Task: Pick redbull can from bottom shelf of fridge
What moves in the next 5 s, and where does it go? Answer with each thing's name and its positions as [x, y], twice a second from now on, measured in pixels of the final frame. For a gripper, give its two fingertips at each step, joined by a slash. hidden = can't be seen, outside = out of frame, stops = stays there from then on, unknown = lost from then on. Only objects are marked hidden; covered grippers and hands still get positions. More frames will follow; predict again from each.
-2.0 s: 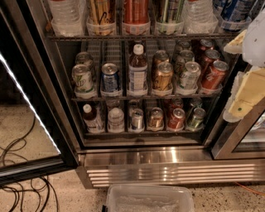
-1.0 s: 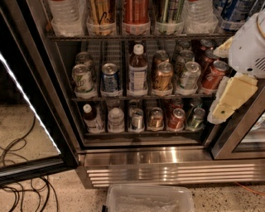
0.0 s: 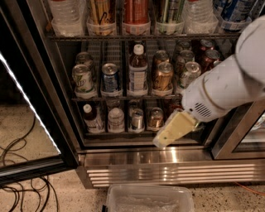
robot gripper: [157, 144]/[185, 94] [138, 144]/[170, 101] [137, 140]/[170, 99] [125, 146]/[159, 112] [107, 154]/[144, 128] [104, 151]/[141, 129] [104, 151]/[141, 130] [107, 153]/[141, 136] [110, 154]/[143, 141] [111, 153]/[145, 142] [112, 149]/[147, 138]

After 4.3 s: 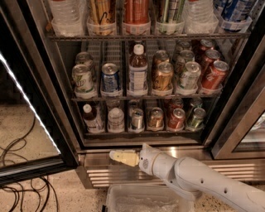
robot gripper: [111, 154]/[145, 144] [112, 150]/[147, 139] [112, 146]/[149, 135] [113, 144]/[150, 132] [117, 138]/[145, 130] [122, 132]/[140, 126] [121, 132]/[144, 126] [122, 134]/[148, 127] [124, 131]/[150, 125] [126, 127]/[152, 121] [127, 125]/[152, 119]

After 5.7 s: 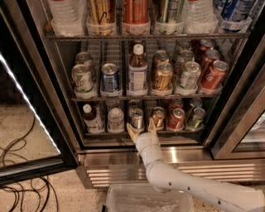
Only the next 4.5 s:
silver and blue Red Bull can: [137, 119] [137, 119] [137, 119] [137, 119] [136, 119] [136, 119] [136, 116] [139, 114] [143, 112] [147, 111]
robot gripper: [128, 124]/[151, 118] [126, 122]/[150, 116] [125, 120]/[148, 114] [125, 118]/[146, 113] [129, 117]/[143, 114] [129, 116]/[144, 113] [128, 114]/[145, 111] [130, 112]/[147, 109] [134, 111]/[152, 108] [136, 110]/[156, 108]

